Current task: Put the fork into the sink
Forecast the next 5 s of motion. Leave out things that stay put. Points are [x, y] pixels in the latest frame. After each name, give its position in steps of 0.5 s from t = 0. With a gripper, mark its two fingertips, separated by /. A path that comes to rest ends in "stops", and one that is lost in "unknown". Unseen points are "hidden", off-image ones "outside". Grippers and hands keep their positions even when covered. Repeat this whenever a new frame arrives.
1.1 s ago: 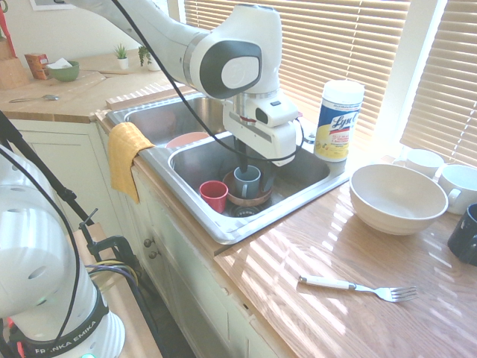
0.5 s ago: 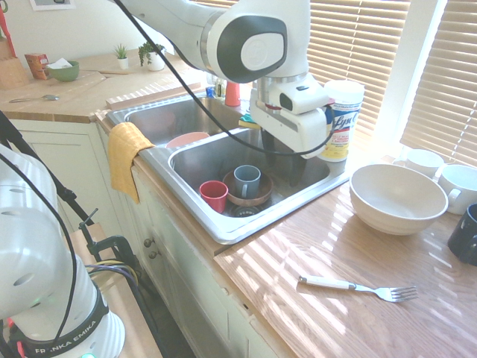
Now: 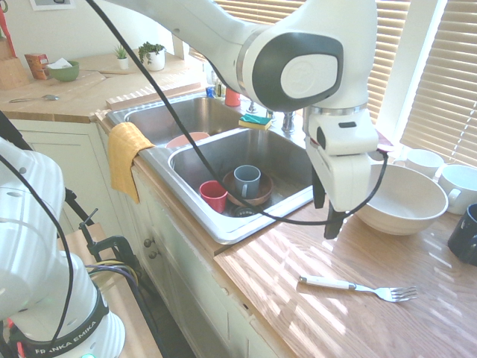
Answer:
fork with white handle: [358, 288] [358, 288] [358, 288] [357, 286] [356, 281] [346, 228] [333, 157] [271, 115] [258, 151] [257, 186] [261, 206]
gripper: [331, 231]/[319, 203] [320, 278]/[315, 245] [318, 285]/[313, 251] [317, 280]/[314, 256] [319, 282]/[317, 267] [318, 275]/[318, 274] [330, 195]/[329, 193] [246, 122]/[245, 121] [240, 160]/[239, 160] [243, 194]/[242, 193] [249, 212]/[248, 211]

